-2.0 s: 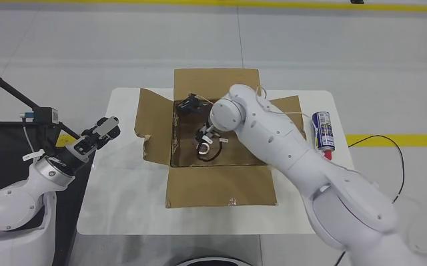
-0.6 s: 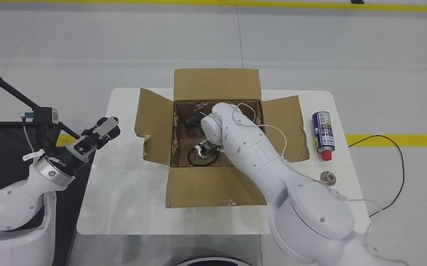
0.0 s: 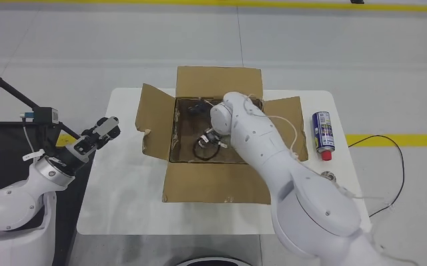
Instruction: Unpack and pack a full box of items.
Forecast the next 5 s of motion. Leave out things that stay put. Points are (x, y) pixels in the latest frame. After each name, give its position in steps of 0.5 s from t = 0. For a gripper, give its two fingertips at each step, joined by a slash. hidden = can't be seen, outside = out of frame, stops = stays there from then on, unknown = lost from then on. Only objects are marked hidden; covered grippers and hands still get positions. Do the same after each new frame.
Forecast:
white tape roll: (204, 142) (201, 125) (194, 119) (214, 134) (230, 136) (242, 132) (281, 154) (328, 181) (316, 187) (311, 191) (310, 192)
robot's right gripper: (207, 139)/(208, 139) (204, 122)/(204, 122) (195, 113)/(196, 113) (213, 132)/(213, 132) (225, 133)/(225, 133) (231, 129)/(231, 128) (307, 137)/(308, 137) (330, 179)/(331, 179) (319, 186)/(319, 186) (314, 190)/(315, 190) (306, 190)/(322, 190)

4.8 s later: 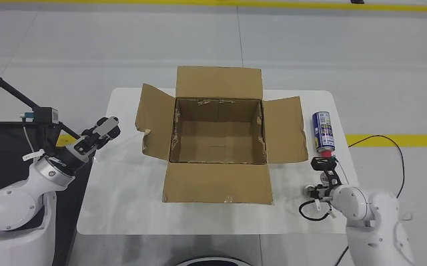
robot's right gripper: (307, 191)/(318, 191) (313, 170)/(348, 172) (306, 136)/(332, 137) (283, 140)/(307, 138) (273, 141)/(297, 138) (268, 144)/(293, 139) (279, 147)/(308, 138) (303, 176)/(343, 170) (307, 187)/(329, 187) (309, 189)/(322, 190) (311, 190)/(317, 190)

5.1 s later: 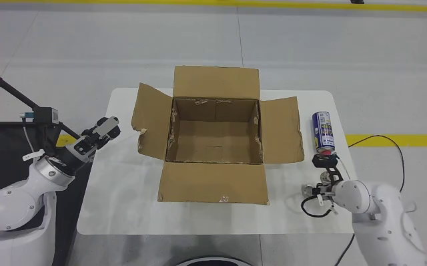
white tape roll: (308, 190) (312, 184) (316, 169) (307, 123) (241, 108) (231, 112) (224, 121) (220, 133) (218, 141) stops
robot's right gripper: (311, 190)/(317, 190) (309, 191)/(315, 191) (323, 170)/(324, 170) (313, 113)/(313, 113) (236, 106)/(236, 106) (229, 108)/(229, 108) (219, 120)/(219, 119) (218, 137)/(219, 136) (211, 141)/(224, 131) (202, 134)/(215, 122) (233, 140)/(259, 120)

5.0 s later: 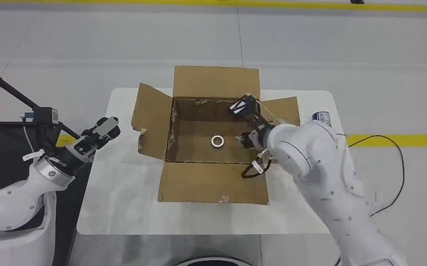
metal flange: hidden (328, 178) (328, 178) (328, 178) (328, 178) (328, 178) (328, 178) (329, 176) (337, 159) (313, 130) (247, 122)
robot's right gripper: (233, 140)/(259, 120) (312, 151)/(359, 149) (333, 155)/(379, 162) (324, 166)/(365, 175) (321, 173)/(347, 179) (321, 174)/(338, 179) (322, 176)/(334, 179) (325, 176)/(333, 178) (337, 160)/(345, 162) (314, 130)/(322, 129) (239, 122)/(247, 117)

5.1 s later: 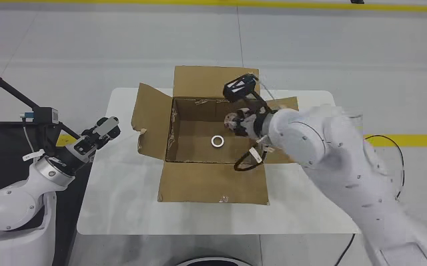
metal flange: (233, 122) hidden hidden hidden hidden (234, 136) stops
blue spray can with red cap: hidden hidden (324, 135) (324, 135) (324, 135) (324, 135) (324, 135) (324, 135) (324, 135) (324, 135) (328, 124)
robot's right gripper: (229, 123)/(237, 118) (219, 127)/(226, 124) (229, 134)/(236, 130) (230, 133)/(237, 130) (226, 136)/(239, 130) (224, 141)/(242, 132) (272, 128)/(315, 119) (312, 115)/(352, 120) (310, 118)/(347, 122) (308, 131)/(339, 133) (316, 126)/(333, 128)

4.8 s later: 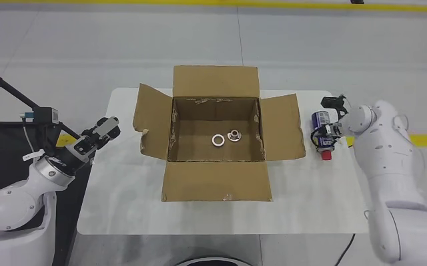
blue spray can with red cap: (324, 135) (336, 107) (318, 97) (253, 107) (220, 122) (224, 128) (225, 133) (226, 135) stops
robot's left gripper: (113, 123)/(115, 120) (113, 123)/(115, 120) (113, 123)/(115, 120) (113, 123)/(115, 120) (113, 123)/(115, 120) (113, 123)/(115, 120) (113, 123)/(115, 120) (113, 123)/(115, 120) (104, 124)/(112, 120) (124, 115)/(136, 107) (138, 113)/(153, 106)
robot's right gripper: (313, 133)/(330, 134) (325, 104)/(341, 106) (307, 96)/(326, 91) (233, 114)/(252, 100) (211, 123)/(227, 111) (217, 136)/(230, 124) (217, 140)/(230, 128) (213, 147)/(238, 124) (209, 141)/(240, 117) (232, 138)/(265, 116) (255, 117)/(283, 107)

